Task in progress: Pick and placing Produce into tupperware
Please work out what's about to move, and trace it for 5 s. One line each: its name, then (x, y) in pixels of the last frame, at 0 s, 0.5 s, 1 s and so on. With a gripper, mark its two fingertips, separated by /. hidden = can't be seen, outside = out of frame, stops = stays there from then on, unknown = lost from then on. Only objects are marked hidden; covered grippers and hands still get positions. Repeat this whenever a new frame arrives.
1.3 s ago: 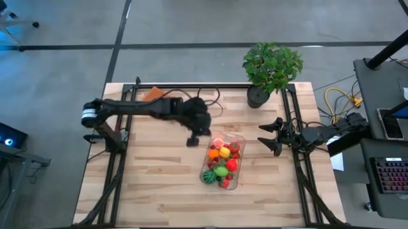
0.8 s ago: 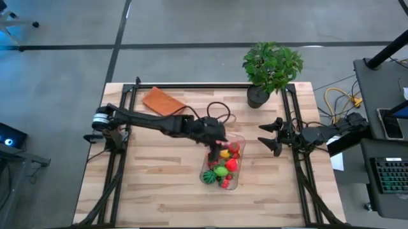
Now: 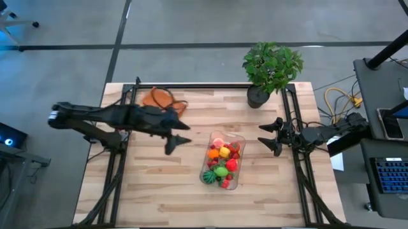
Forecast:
robot's left gripper: (191, 128)/(192, 138) (170, 134)/(169, 142) (152, 129)/(149, 139) (150, 126)/(149, 136) (150, 122)/(150, 132) stops
robot's right gripper: (257, 138)/(259, 127) (257, 138)/(259, 127) (257, 138)/(259, 127) (257, 138)/(259, 127) (257, 138)/(259, 127) (267, 127)/(265, 118) (260, 135)/(258, 126) (257, 134)/(258, 123) stops

